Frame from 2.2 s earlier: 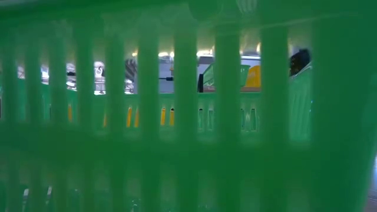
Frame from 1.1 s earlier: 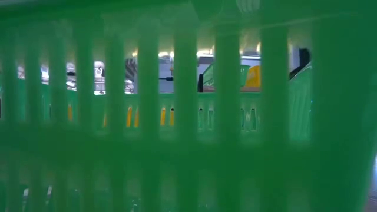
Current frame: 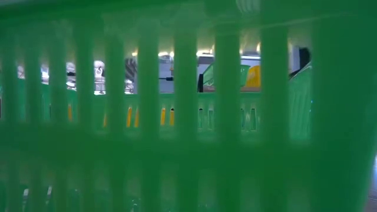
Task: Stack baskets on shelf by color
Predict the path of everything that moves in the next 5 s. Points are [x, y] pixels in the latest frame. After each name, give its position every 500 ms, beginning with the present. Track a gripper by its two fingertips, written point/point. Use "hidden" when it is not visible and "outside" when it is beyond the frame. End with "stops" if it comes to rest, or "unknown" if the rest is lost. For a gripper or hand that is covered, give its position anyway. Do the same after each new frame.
green plastic basket: [234, 118] [234, 118] [234, 118] [234, 118] [234, 118] [234, 118] [234, 118] [234, 118] [234, 118] [233, 112] [211, 74]
black robot gripper: outside outside outside outside outside outside [256, 91]/[275, 91] [250, 101]/[272, 101] [252, 106]/[265, 106] [256, 100]/[263, 100] outside

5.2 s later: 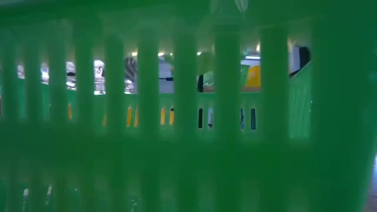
green plastic basket: [197, 52] hidden hidden [223, 55] [224, 61] [224, 65] [224, 65] [225, 62] [227, 64] [226, 67] [227, 74]

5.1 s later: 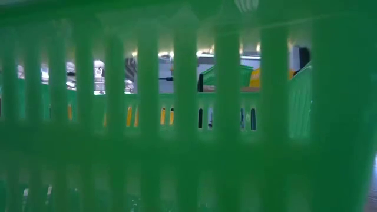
yellow plastic basket: [125, 117] [125, 117] [125, 117] [125, 117] [125, 117] [125, 117] [168, 108] [203, 45] hidden hidden hidden
black robot gripper: outside outside outside outside [120, 106]/[143, 106] [126, 110]/[140, 110] [165, 100]/[173, 100] outside outside outside outside

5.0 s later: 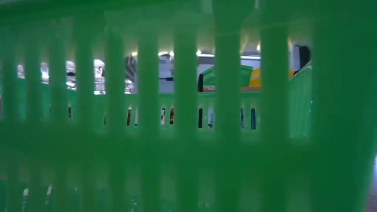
yellow plastic basket: hidden hidden hidden hidden hidden [264, 47] [269, 58] [270, 63] [270, 65] [269, 70] [272, 76]

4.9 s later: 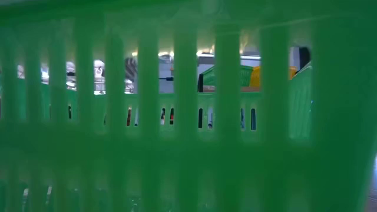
black robot gripper: outside outside outside outside [34, 99]/[53, 99] [32, 109]/[53, 109] [61, 108]/[81, 108] [107, 108]/[128, 108] [174, 112]/[194, 112] [200, 125]/[218, 125] [210, 128]/[233, 128]

